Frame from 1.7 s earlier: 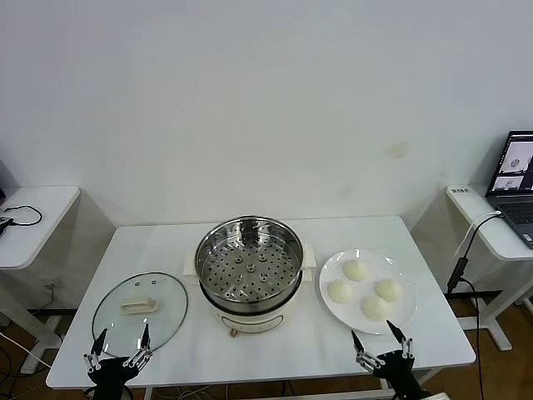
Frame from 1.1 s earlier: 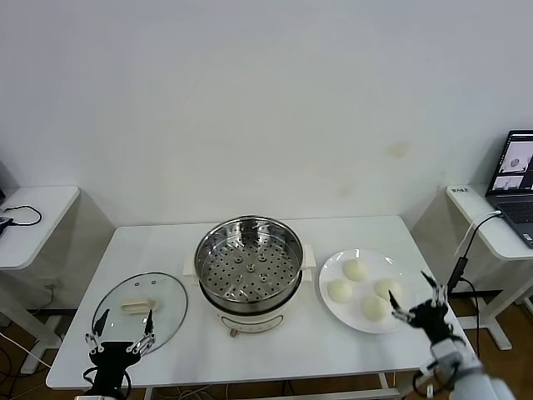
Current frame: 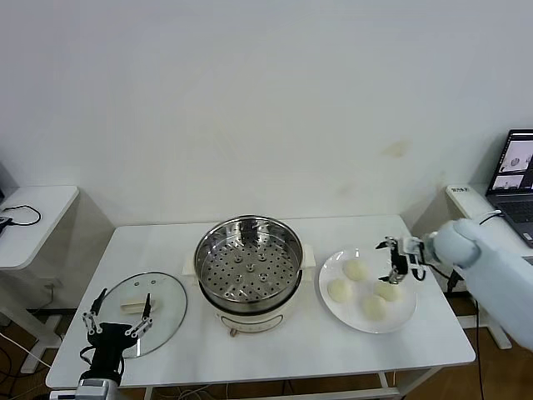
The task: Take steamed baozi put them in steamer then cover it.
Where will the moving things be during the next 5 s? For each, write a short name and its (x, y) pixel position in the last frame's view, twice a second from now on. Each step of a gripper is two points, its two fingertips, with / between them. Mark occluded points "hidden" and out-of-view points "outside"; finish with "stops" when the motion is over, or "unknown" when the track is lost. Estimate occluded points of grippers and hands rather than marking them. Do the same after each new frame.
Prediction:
white baozi: (356, 269) (356, 269) (356, 269) (356, 268) (352, 249) (336, 220) (288, 207) (255, 231) (250, 239) stops
robot's left gripper: (105, 291)/(147, 296) (97, 289)/(141, 293) (94, 288)/(139, 292) (94, 287)/(138, 291) (93, 288)/(138, 292) (95, 291)/(138, 296) (91, 292)/(135, 296) (84, 291)/(129, 295) (83, 291)/(128, 294) stops
robot's right gripper: (376, 251)/(378, 280) (364, 258)/(372, 285) (356, 259)/(363, 284) (356, 263)/(361, 280) (360, 252)/(364, 267) (336, 203)/(341, 219) (276, 202)/(285, 219) (249, 227)/(262, 240) (243, 234)/(258, 244) (239, 233)/(262, 246) (254, 208)/(277, 229)

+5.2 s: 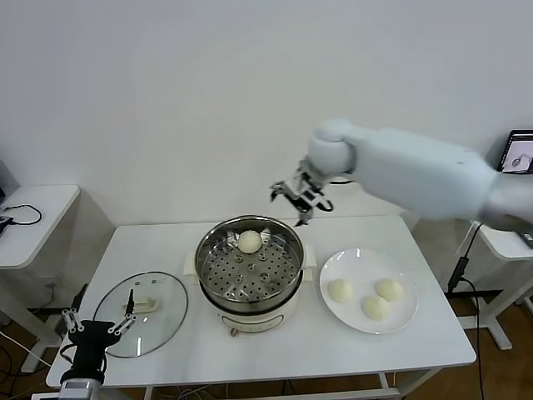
white baozi: (340, 291) (340, 291) (340, 291) (340, 291) (340, 291) (340, 290) (347, 261) (322, 222) (288, 228) (255, 246) (222, 263)
robot's left gripper: (83, 286)/(129, 291) (96, 284)/(139, 291) (94, 286)/(137, 292) (92, 287)/(135, 293) (92, 288)/(135, 293) (91, 288)/(134, 293) (91, 285)/(135, 291) (91, 283)/(135, 289) (89, 281)/(133, 286) stops
robot's right gripper: (284, 202)/(304, 228) (349, 233)/(362, 264) (351, 263)/(361, 292) (344, 274)/(354, 302) (342, 282)/(350, 305) (343, 283)/(349, 300) (351, 254)/(357, 270) (324, 207)/(328, 225) (262, 223)/(266, 241) (230, 251)/(233, 269) (227, 249)/(229, 272)

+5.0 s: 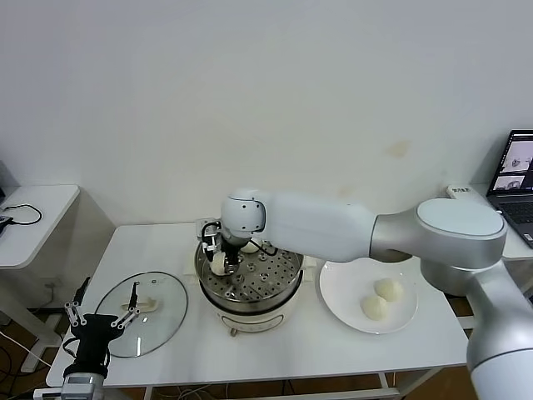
white baozi: (375, 308) (375, 308) (375, 308) (375, 308) (375, 308) (375, 308) (375, 306) (376, 288) (360, 251) (310, 255) (261, 259)
robot's left gripper: (87, 279)/(133, 284) (89, 278)/(134, 283) (97, 279)/(141, 286) (99, 282)/(141, 289) (98, 285)/(141, 292) (97, 285)/(140, 291) (97, 286)/(140, 292) (96, 284)/(139, 290) (95, 282)/(139, 289) (90, 283)/(136, 290) (84, 281)/(131, 287)
robot's right gripper: (227, 249)/(229, 272) (246, 225)/(254, 254) (323, 231)/(335, 261) (376, 269)/(388, 299) (382, 290)/(394, 320) (375, 296)/(385, 324) (374, 298)/(382, 320) (377, 283)/(383, 302) (359, 225)/(364, 245) (294, 215)/(303, 236) (254, 252)/(269, 269)

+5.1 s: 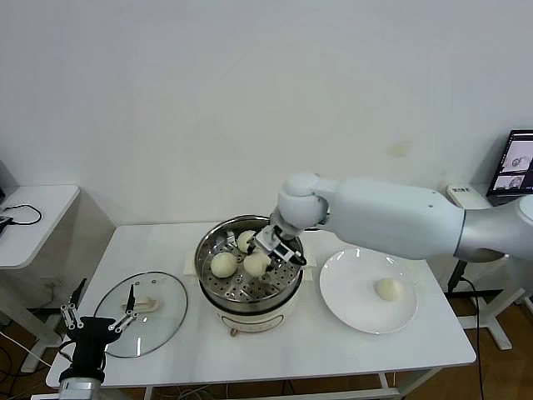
white baozi: (257, 263) (251, 280) (258, 286) stops
white baozi: (388, 289) (388, 289) (388, 289) (388, 289) (388, 289) (388, 289) (388, 289) (388, 289) (388, 289) (387, 283) (376, 255)
robot's left gripper: (84, 281)/(130, 287) (84, 281)/(130, 286) (85, 281)/(131, 286) (86, 279)/(132, 284) (91, 276)/(136, 282) (96, 278)/(140, 286) (97, 279)/(140, 287) (94, 280)/(138, 288) stops
robot's right gripper: (250, 256)/(266, 272) (243, 277)/(263, 288) (246, 280)/(273, 292) (248, 253)/(278, 270) (289, 220)/(309, 247) (363, 239)/(372, 269) (397, 271)/(405, 300) (398, 275)/(404, 303) (390, 278)/(394, 301) (391, 280)/(395, 298) (379, 243)/(383, 262)

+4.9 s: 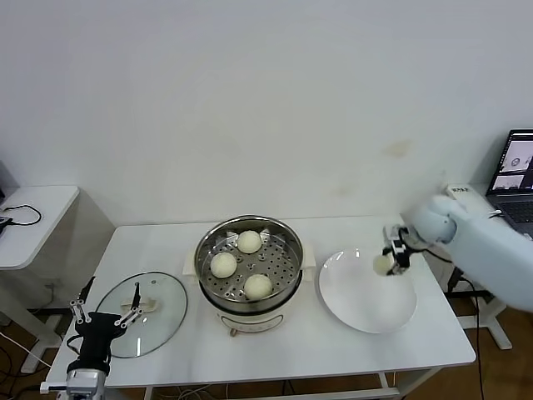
white baozi: (385, 264) (342, 218) (294, 226) (272, 246) (272, 253) stops
robot's left gripper: (92, 279)/(136, 285) (91, 291)/(133, 290) (92, 293)/(133, 291) (90, 293)/(131, 290) (88, 293)/(129, 291) (89, 293)/(130, 290) (92, 290)/(133, 288) (96, 292)/(137, 294) (96, 289)/(128, 305) (114, 297)/(128, 318) (129, 291)/(138, 312)
robot's right gripper: (385, 254)/(388, 272) (342, 207)/(345, 228) (292, 216)/(294, 237) (275, 239)/(275, 259) (276, 245)/(276, 267) (283, 223)/(281, 253) (290, 204)/(276, 232) (333, 198)/(307, 217) (401, 241)/(370, 248) (432, 277)/(398, 280) (443, 295)/(408, 296)

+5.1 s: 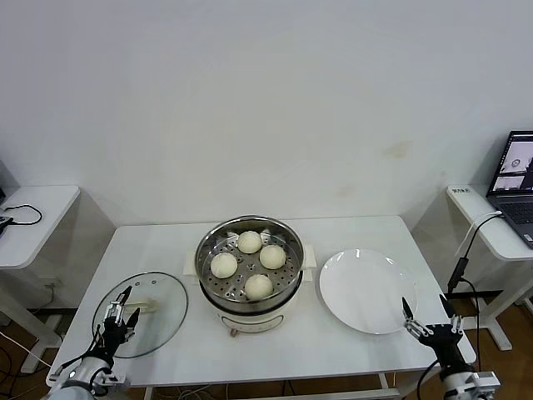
glass lid with cream handle: (140, 314) (140, 314) (140, 314) (138, 313) (135, 311) (129, 304) (139, 290) (159, 273) (180, 256) (205, 254) (230, 255)
robot's left gripper: (130, 288)/(138, 309) (129, 280)/(137, 301) (128, 275)/(137, 296) (130, 276)/(138, 294) (130, 282)/(133, 288) (125, 280)/(127, 282) (101, 260)/(102, 262) (111, 228)/(112, 230) (170, 223)/(171, 225) (211, 215)/(212, 217) (244, 220)/(245, 222)
robot's right gripper: (444, 299)/(408, 299) (438, 306)/(404, 307) (432, 312)/(397, 313) (426, 316)/(392, 317) (420, 316)/(387, 318) (418, 315)/(384, 317) (414, 315)/(381, 319) (412, 314)/(377, 319) (399, 316)/(364, 323) (383, 319)/(350, 327) (376, 322)/(343, 330)

